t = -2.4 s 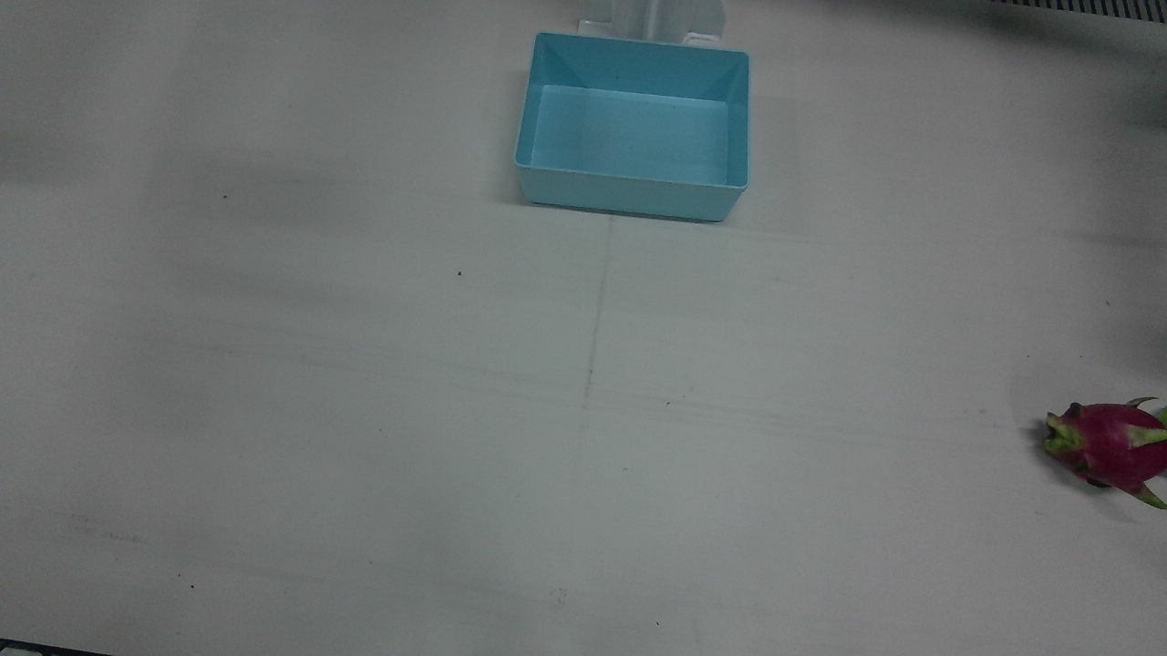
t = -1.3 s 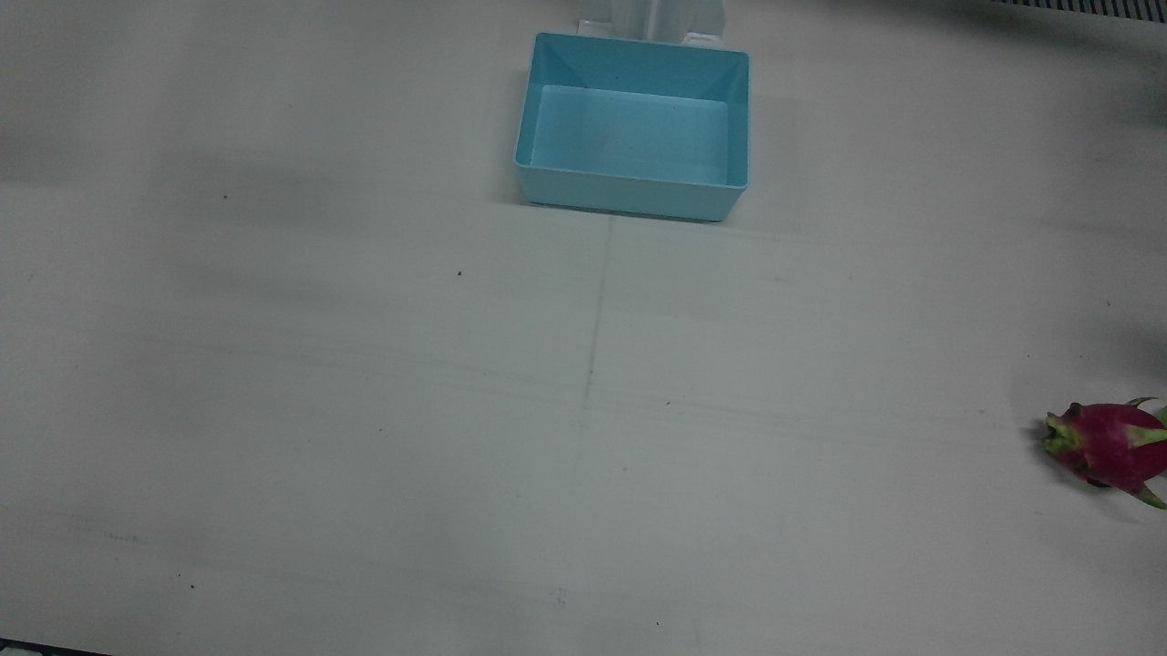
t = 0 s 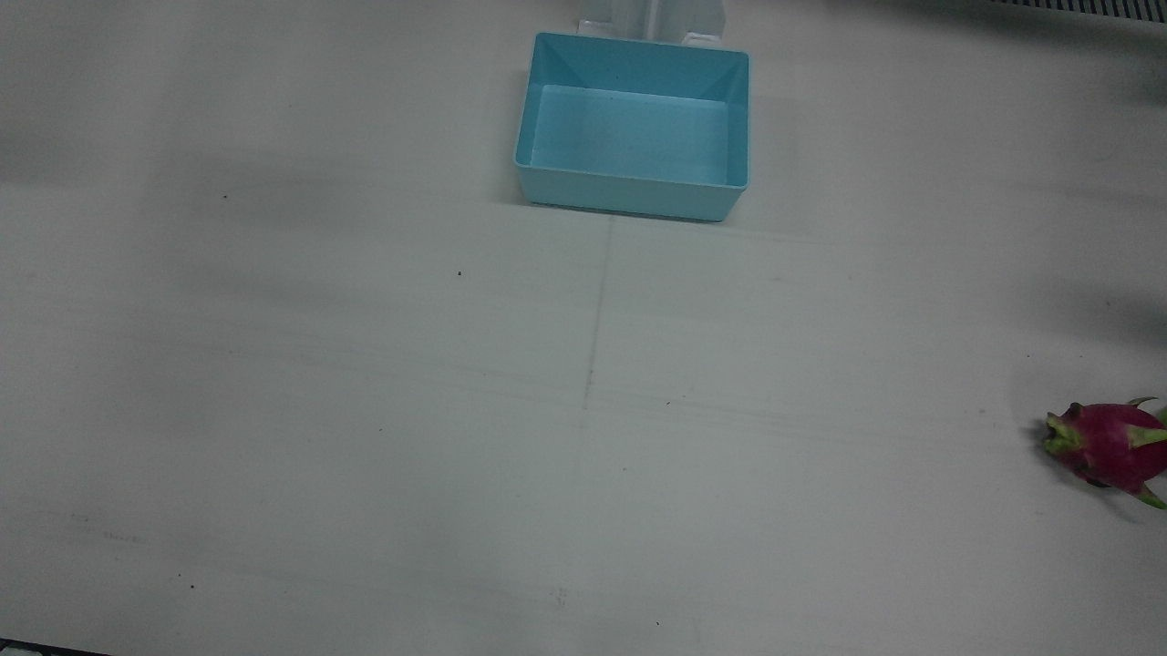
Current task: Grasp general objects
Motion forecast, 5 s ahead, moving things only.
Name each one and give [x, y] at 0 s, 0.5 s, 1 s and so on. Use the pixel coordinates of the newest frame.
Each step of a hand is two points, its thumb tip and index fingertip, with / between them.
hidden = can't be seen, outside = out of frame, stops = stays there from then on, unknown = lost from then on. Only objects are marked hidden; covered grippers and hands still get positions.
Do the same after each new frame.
white five-fingered robot hand: outside outside outside outside outside outside [1162, 361]/[1143, 521] [1131, 358]/[1106, 510] [1099, 354]/[1066, 499] [1097, 366]/[1069, 506] [1097, 379]/[1079, 506]

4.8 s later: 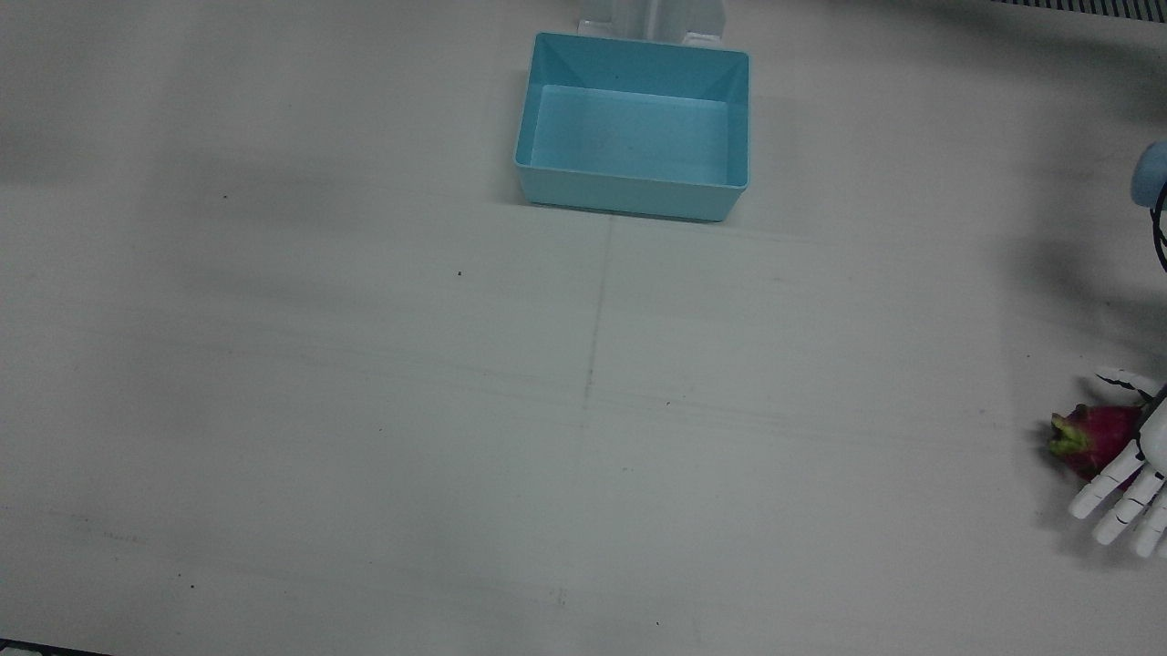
pink dragon fruit: [1118, 448] [1116, 442] [1115, 436] [1100, 414] [1077, 376] [1050, 313] [1008, 246] [900, 161] [791, 76] [706, 22] [660, 19]
white five-fingered robot hand: [1100, 374]/[1076, 512] [1093, 385]/[1083, 500] [1087, 397]/[1090, 487] [1070, 377]/[1073, 465] [1049, 334]/[1042, 426] [1030, 271]/[1005, 356] [996, 205]/[955, 284] [891, 128]/[845, 196] [787, 50]/[736, 109] [705, 2]/[650, 52] [659, 1]/[604, 45]

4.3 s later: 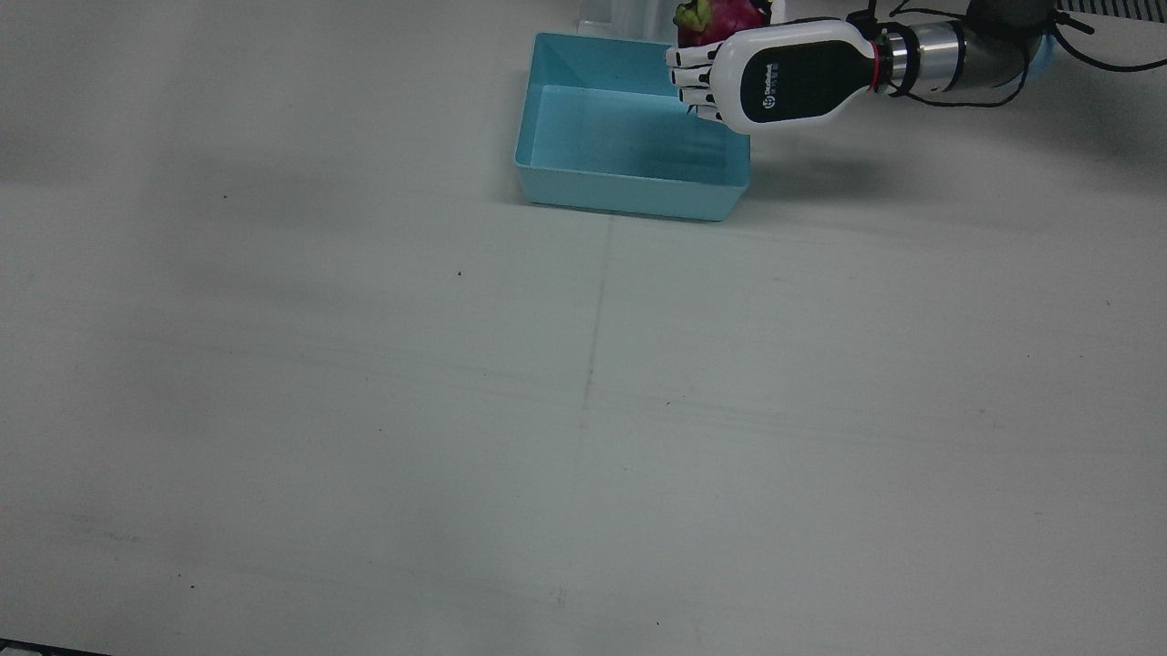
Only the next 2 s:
pink dragon fruit: [724, 24] [678, 20] [631, 17] [599, 42] [616, 140]
white five-fingered robot hand: [722, 2]/[667, 55] [676, 1]/[621, 47] [631, 1]/[575, 40] [594, 0]/[538, 34] [594, 0]/[538, 33]

